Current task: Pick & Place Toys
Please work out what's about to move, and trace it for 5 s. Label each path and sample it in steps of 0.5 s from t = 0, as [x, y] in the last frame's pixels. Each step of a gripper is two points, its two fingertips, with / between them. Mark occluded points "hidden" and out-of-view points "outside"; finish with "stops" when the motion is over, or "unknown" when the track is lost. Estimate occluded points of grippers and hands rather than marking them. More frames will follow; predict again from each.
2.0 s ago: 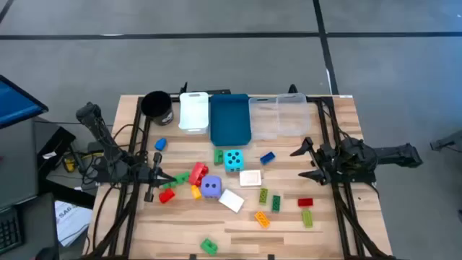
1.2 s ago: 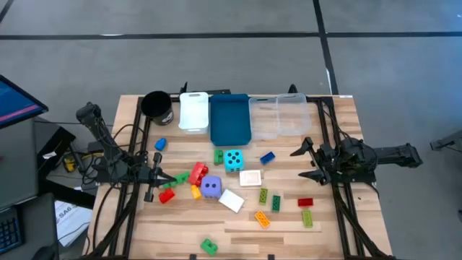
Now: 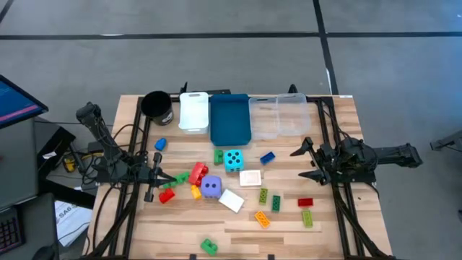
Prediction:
robot's left gripper: [177, 180]/[177, 180] [177, 180]/[177, 180] [177, 180]/[177, 180] [172, 174]/[172, 174] [176, 176]/[176, 176] [180, 167]/[180, 167] [182, 157]/[182, 157] stops
robot's right gripper: [298, 174]/[290, 156] [298, 174]/[290, 156] [297, 173]/[290, 154] [299, 170]/[291, 152] [300, 171]/[291, 153] [303, 170]/[295, 150] [299, 164]/[292, 145] [296, 162]/[292, 148] [281, 169]/[279, 161] [266, 168]/[265, 158] [273, 163]/[272, 150]

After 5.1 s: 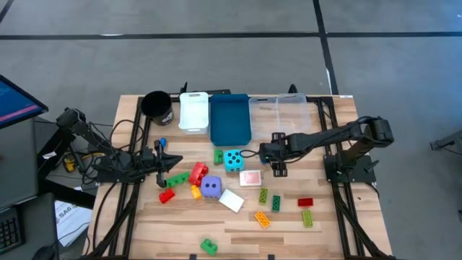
blue toy brick: [267, 157] hidden hidden hidden hidden hidden hidden hidden hidden [239, 116] [251, 116]
robot's left gripper: [183, 157]/[183, 157] [183, 158]/[183, 158] [183, 158]/[183, 158] [183, 158]/[183, 158] [183, 158]/[183, 158] [183, 159]/[183, 159] [183, 159]/[183, 159] [183, 158]/[183, 158] [171, 143]/[171, 143] [170, 133]/[170, 133] [171, 131]/[171, 131]
robot's right gripper: [273, 162]/[272, 150] [269, 164]/[267, 152] [269, 163]/[267, 151] [268, 164]/[267, 152] [265, 164]/[263, 152] [267, 168]/[265, 157] [264, 161]/[264, 155] [262, 145]/[263, 139] [242, 131]/[245, 125] [231, 118]/[235, 113] [249, 119]/[253, 114]

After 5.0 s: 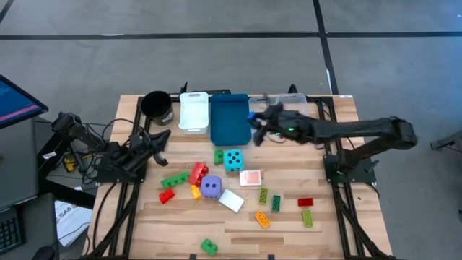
blue toy brick: [251, 116] [286, 134] [287, 128] [289, 113] [292, 104] hidden [288, 115] stops
robot's left gripper: [171, 131]/[171, 131] [171, 131]/[171, 131] [172, 131]/[172, 131] [177, 137]/[177, 137] [178, 139]/[178, 139] [178, 138]/[178, 138] [178, 138]/[178, 138] [183, 156]/[183, 156] [187, 181]/[187, 181] stops
robot's right gripper: [249, 119]/[253, 114] [282, 135]/[285, 130] [283, 129]/[287, 124] [284, 110]/[290, 107] [288, 103]/[296, 101] [281, 105]/[296, 100] [265, 143]/[272, 131] [265, 184]/[269, 168] [267, 208]/[268, 189] [270, 198]/[275, 181] [264, 212]/[264, 194]

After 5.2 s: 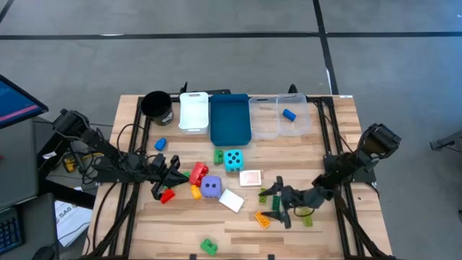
orange toy brick: [262, 219] [262, 219] [262, 219] [262, 219] [262, 219] [262, 219] [262, 219] [262, 219] [262, 219] [263, 217] [264, 207]
robot's right gripper: [261, 214]/[259, 196] [255, 212]/[259, 196] [251, 227]/[260, 212] [261, 233]/[273, 222] [257, 226]/[270, 216] [257, 229]/[269, 217] [264, 233]/[274, 221] [259, 230]/[268, 218] [256, 223]/[266, 212] [260, 218]/[265, 214] [261, 210]/[266, 206]

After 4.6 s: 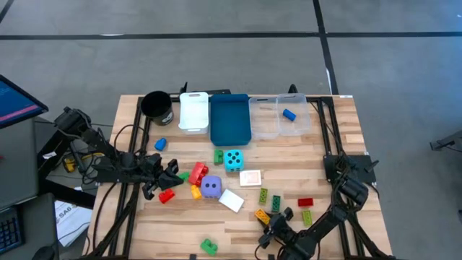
orange toy brick: [263, 217] [264, 204] [254, 178] [252, 148] [270, 122] hidden hidden hidden hidden [299, 121] hidden
robot's left gripper: [183, 182]/[183, 182] [184, 183]/[184, 183] [182, 178]/[182, 178] [184, 170]/[184, 170] [184, 168]/[184, 168] [184, 168]/[184, 168] [184, 168]/[184, 168] [185, 163]/[185, 163] [186, 160]/[186, 160] [186, 160]/[186, 160] [185, 153]/[185, 153]
robot's right gripper: [260, 219]/[264, 214] [261, 205]/[267, 200] [250, 176]/[256, 171] [247, 149]/[253, 143] [267, 129]/[272, 122] [293, 96]/[299, 92] [292, 98]/[298, 95] [291, 106]/[297, 105] [294, 116]/[302, 114] [290, 122]/[299, 118] [279, 137]/[289, 132]

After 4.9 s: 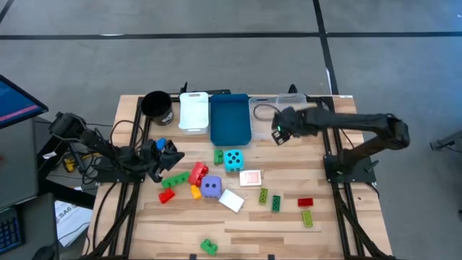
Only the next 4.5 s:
dark green toy brick: [276, 203] [276, 203] hidden hidden [275, 203] [274, 204] [272, 204] [269, 200] [265, 194] [261, 189]
robot's right gripper: [283, 131]/[293, 126] [272, 178]/[281, 172] [258, 205]/[269, 199] [263, 207]/[274, 203] [272, 215]/[284, 215] [270, 208]/[282, 208] [270, 207]/[281, 207] [267, 206]/[279, 206] [267, 204]/[278, 203] [259, 194]/[270, 192]

